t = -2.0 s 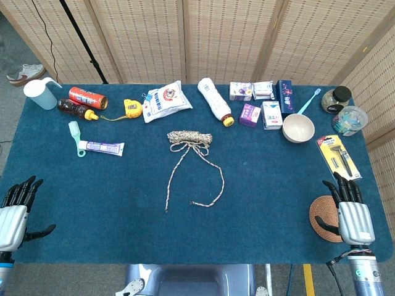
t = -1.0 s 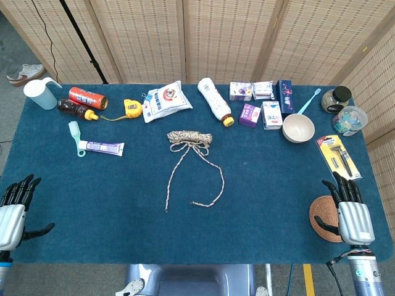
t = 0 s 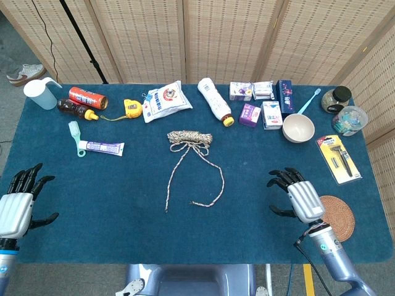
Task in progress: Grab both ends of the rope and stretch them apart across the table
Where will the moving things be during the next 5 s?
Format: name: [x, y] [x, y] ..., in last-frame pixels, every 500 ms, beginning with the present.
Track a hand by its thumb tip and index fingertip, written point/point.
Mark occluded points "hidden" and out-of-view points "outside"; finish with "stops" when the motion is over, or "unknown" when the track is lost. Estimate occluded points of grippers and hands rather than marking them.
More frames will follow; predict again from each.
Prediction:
left robot hand: [58, 214]/[54, 178] [67, 207]/[65, 171] [63, 203]/[60, 166] [58, 206]/[55, 170] [53, 208]/[49, 171] [50, 208]/[45, 171] [47, 208]/[42, 171] [47, 208]/[41, 171] [46, 208]/[41, 171] [44, 208]/[38, 171] [43, 208]/[38, 171]
right robot hand: [270, 206]/[267, 186] [239, 207]/[235, 191] [222, 207]/[220, 197] [218, 208]/[214, 199] [214, 206]/[209, 194] [212, 203]/[208, 196] [212, 203]/[209, 199] [212, 204]/[210, 202] stops

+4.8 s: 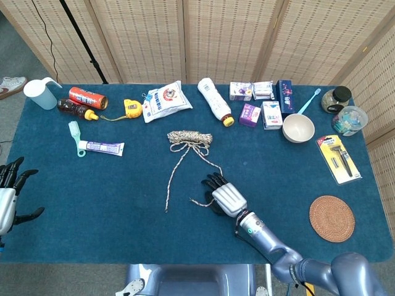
left robot hand: [44, 208]/[38, 171] [43, 208]/[36, 171] [64, 210]/[67, 180] [94, 208]/[103, 187] [125, 203]/[134, 193] [142, 203]/[148, 197] [154, 203]/[158, 199] [159, 204]/[164, 201] [163, 204]/[168, 201] [166, 203]/[169, 201] [167, 203]/[169, 201]
right robot hand: [210, 205]/[209, 202] [209, 205]/[207, 203] [211, 204]/[209, 201] [212, 204]/[211, 202] [213, 205]/[212, 202] [214, 205]/[213, 203] [216, 205]/[215, 203] [218, 205]/[217, 202] [220, 204]/[219, 201] stops

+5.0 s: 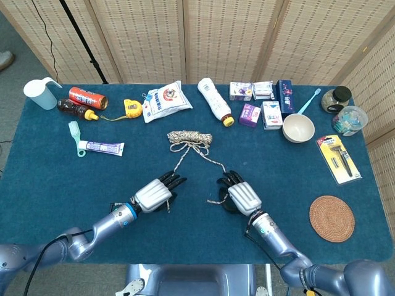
speckled beige rope bundle: [193, 152] [193, 152] [193, 152] [192, 151] [190, 151] [187, 150] [185, 152] [184, 156] [181, 160] [175, 165] [174, 165]
left robot hand: [167, 203]/[169, 201] [164, 202]/[165, 200] [161, 201]/[162, 199] [155, 198]/[156, 196] [133, 194]/[134, 191] [108, 190]/[109, 187] [85, 191]/[86, 187] [65, 192]/[65, 189] [50, 193]/[51, 190] [34, 193]/[35, 190] [43, 189]/[44, 186]
right robot hand: [223, 203]/[222, 201] [222, 203]/[221, 201] [222, 204]/[220, 201] [222, 203]/[221, 201] [230, 199]/[228, 196] [242, 193]/[241, 190] [257, 189]/[256, 186] [272, 186]/[271, 183] [283, 183]/[283, 180] [291, 180]/[292, 177] [291, 180]/[291, 177]

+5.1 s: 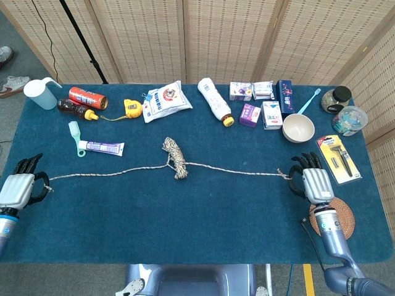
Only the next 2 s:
left robot hand: [46, 188]/[47, 185] [70, 186]/[75, 171] [85, 188]/[92, 160] [77, 196]/[80, 163] [63, 203]/[64, 173]
right robot hand: [290, 181]/[290, 178] [279, 185]/[275, 170] [275, 186]/[271, 161] [285, 184]/[282, 160] [294, 183]/[291, 170]

